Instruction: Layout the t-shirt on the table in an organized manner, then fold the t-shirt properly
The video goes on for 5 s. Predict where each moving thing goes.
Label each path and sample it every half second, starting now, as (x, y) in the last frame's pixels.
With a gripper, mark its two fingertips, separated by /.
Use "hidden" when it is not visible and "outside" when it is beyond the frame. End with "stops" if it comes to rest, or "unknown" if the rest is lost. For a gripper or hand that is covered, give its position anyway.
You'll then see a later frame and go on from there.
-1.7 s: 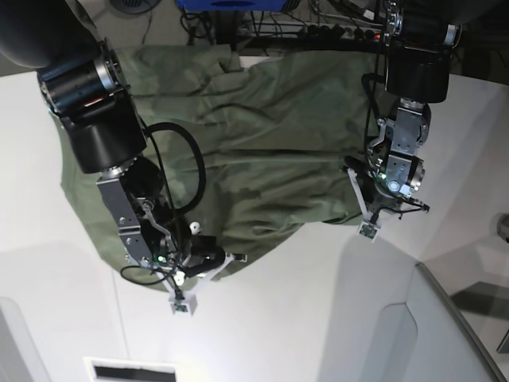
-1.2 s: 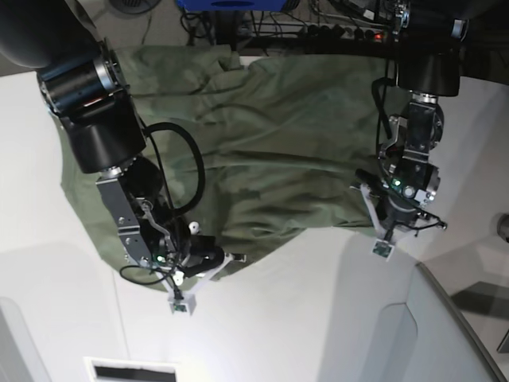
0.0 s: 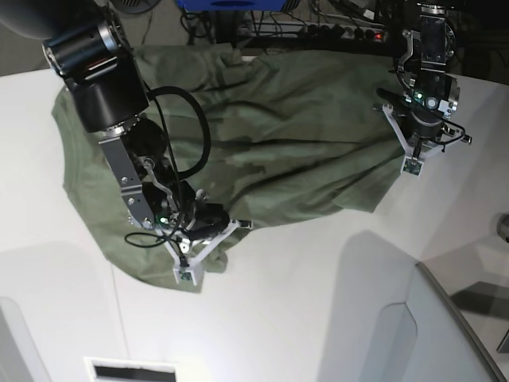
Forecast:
robot's left gripper: (418, 145)/(417, 145) (423, 191)/(403, 185) (367, 205)/(346, 198) (345, 208)/(323, 198) (348, 201)/(327, 192) (357, 205)/(336, 195) (369, 205)/(347, 197) (384, 208)/(363, 200) (370, 219)/(348, 212) (357, 212)/(335, 205) (365, 212)/(345, 205)

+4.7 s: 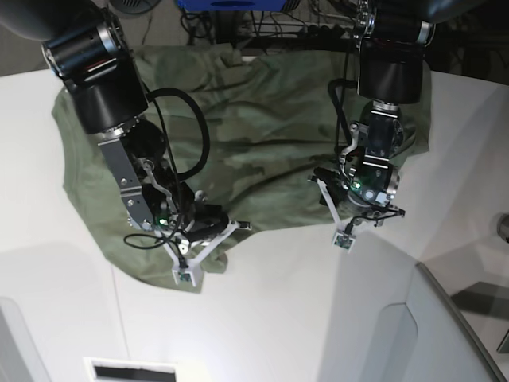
green t-shirt: (224, 152) (224, 153) (225, 153) (227, 154) (229, 155) (232, 157) (235, 161) stops
robot's left gripper: (360, 213)/(339, 205) (358, 209)/(352, 208) (355, 206)/(354, 206) (379, 217)/(378, 217) (416, 213)/(415, 212) (427, 227)/(426, 226) (422, 260)/(421, 260) (422, 285)/(422, 285) (426, 289)/(422, 287) (420, 281)/(410, 277) (404, 222)/(404, 222)
robot's right gripper: (220, 237)/(219, 237) (220, 237)/(219, 237) (220, 237)/(219, 237) (220, 237)/(219, 237) (220, 237)/(219, 237) (221, 237)/(220, 237) (221, 238)/(220, 238) (221, 239)/(220, 239) (223, 246)/(220, 246) (173, 274)/(168, 274) (112, 198)/(112, 198)

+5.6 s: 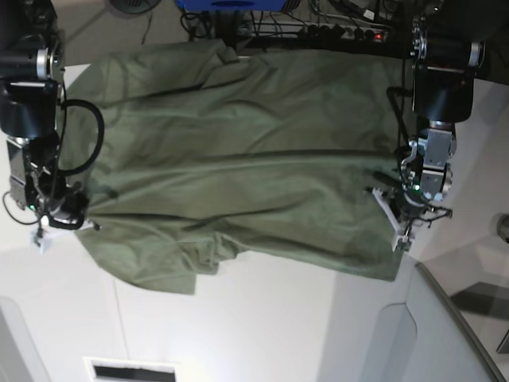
green t-shirt: (234, 162) (221, 163) (208, 164) (203, 164) (203, 164) (199, 176) (192, 193) (192, 201) stops
robot's left gripper: (398, 220)/(398, 220) (373, 276)/(373, 276) (361, 247)/(361, 247) (377, 208)/(376, 208) (374, 147)/(374, 147) (374, 171)/(374, 170) (377, 209)/(376, 209) (381, 230)/(381, 230) (432, 184)/(431, 184) (458, 142)/(444, 140) (454, 131)/(438, 129)
robot's right gripper: (80, 209)/(80, 209) (46, 234)/(46, 234) (69, 254)/(69, 254) (78, 180)/(77, 180) (85, 144)/(85, 143) (80, 158)/(80, 158) (79, 204)/(79, 204) (81, 213)/(81, 213) (34, 197)/(28, 189) (47, 150)/(39, 126) (53, 140)/(47, 115)

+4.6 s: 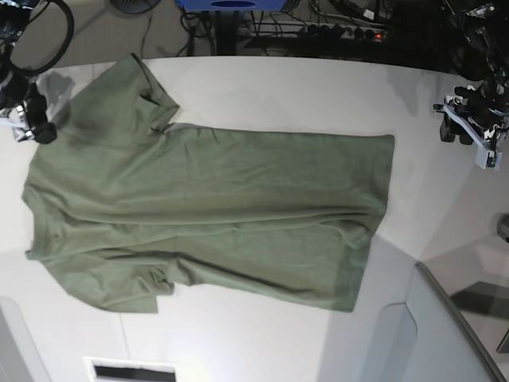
green t-shirt: (194, 201) (194, 201) (194, 201) (194, 201) (194, 201) (195, 200) (202, 191) (204, 185) (201, 182) stops
robot's left gripper: (461, 141)/(444, 139) (454, 131)/(438, 129) (454, 131)/(438, 129) (427, 122)/(411, 122) (395, 135)/(380, 137) (389, 142)/(378, 144) (393, 130)/(392, 130) (410, 122)/(408, 121) (399, 113)/(398, 112) (399, 102)/(398, 102) (398, 104)/(397, 103)
robot's right gripper: (50, 144)/(44, 119) (54, 144)/(47, 120) (61, 140)/(57, 127) (65, 130)/(64, 128) (65, 133)/(65, 132) (65, 133)/(65, 132) (64, 134)/(63, 133) (52, 141)/(51, 140) (31, 128)/(30, 127) (31, 117)/(30, 116) (30, 117)/(30, 115)

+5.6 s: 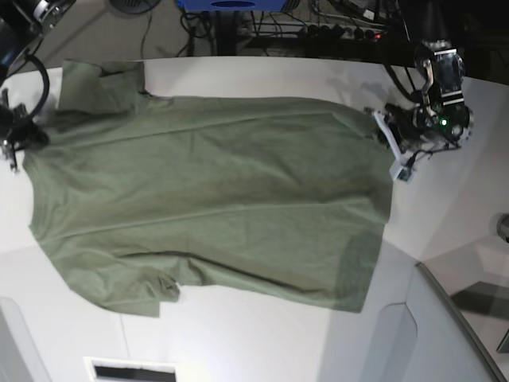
green t-shirt: (199, 189) (200, 182) (201, 178) (203, 171) (205, 171) (205, 171) (205, 171) (200, 183) (191, 191) (187, 194) (187, 194)
robot's left gripper: (384, 138)/(383, 138) (391, 106)/(390, 106) (390, 96)/(389, 95) (394, 80)/(393, 79) (407, 84)/(392, 76) (413, 146)/(413, 146) (370, 163)/(369, 163) (361, 193)/(361, 193) (342, 229)/(342, 229) (357, 243)/(357, 243) (419, 186)/(419, 186)
robot's right gripper: (43, 148)/(43, 147) (38, 120)/(37, 119) (37, 97)/(36, 95) (28, 92)/(28, 91) (28, 105)/(26, 84) (35, 168)/(35, 167) (72, 173)/(71, 172) (69, 203)/(69, 203) (65, 236)/(65, 235) (56, 250)/(55, 249) (23, 183)/(9, 160)

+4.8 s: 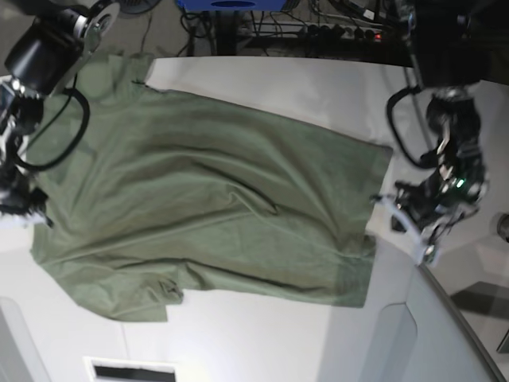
green t-shirt: (187, 194) (187, 194) (187, 194) (187, 194) (187, 194) (187, 194) (187, 194) (187, 194) (190, 190) (197, 182) (197, 178)
robot's left gripper: (393, 228)/(393, 228) (446, 154)/(428, 154) (451, 152)/(432, 152) (447, 143)/(429, 144) (440, 141)/(422, 142) (412, 127)/(395, 130) (394, 150)/(373, 154) (380, 153)/(370, 156) (379, 136)/(378, 136) (385, 111)/(384, 110) (385, 95)/(384, 95)
robot's right gripper: (40, 226)/(35, 222) (30, 148)/(16, 123) (47, 130)/(33, 107) (57, 125)/(47, 110) (56, 113)/(56, 112) (57, 113)/(56, 113) (57, 114)/(56, 113) (57, 114)/(56, 113) (42, 124)/(42, 124) (41, 123)/(40, 122) (33, 122)/(32, 122)

